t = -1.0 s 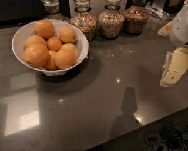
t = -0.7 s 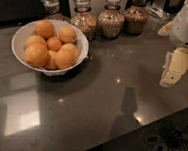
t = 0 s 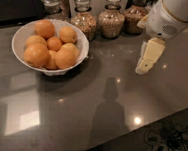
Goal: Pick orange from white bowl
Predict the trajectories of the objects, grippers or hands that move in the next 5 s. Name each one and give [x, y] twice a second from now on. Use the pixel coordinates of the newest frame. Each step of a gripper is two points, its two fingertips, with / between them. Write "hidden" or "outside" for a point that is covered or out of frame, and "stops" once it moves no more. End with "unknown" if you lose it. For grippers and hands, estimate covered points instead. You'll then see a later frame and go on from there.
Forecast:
robot gripper: [140, 72]/[138, 25] [129, 65]/[126, 18] [121, 63]/[119, 16] [101, 61]/[99, 11] [70, 59]/[68, 6] [67, 61]/[67, 10] [59, 65]/[61, 21] [54, 64]/[58, 25] [48, 67]/[53, 27] [41, 68]/[46, 28] [36, 68]/[43, 30]

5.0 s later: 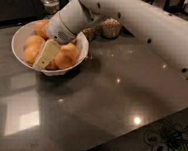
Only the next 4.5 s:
large orange: [36, 55] [36, 55] [36, 55] [36, 55] [36, 55] [36, 55] [35, 55] [35, 55] [34, 55] [37, 51]
robot gripper: [36, 68]/[43, 30] [33, 68]/[41, 32] [32, 67]/[40, 35] [32, 68]/[42, 36] [30, 70]/[40, 38] [30, 66]/[40, 40] [29, 64]/[39, 43] [28, 63]/[39, 44] [28, 63]/[39, 45] [31, 60]/[41, 39]

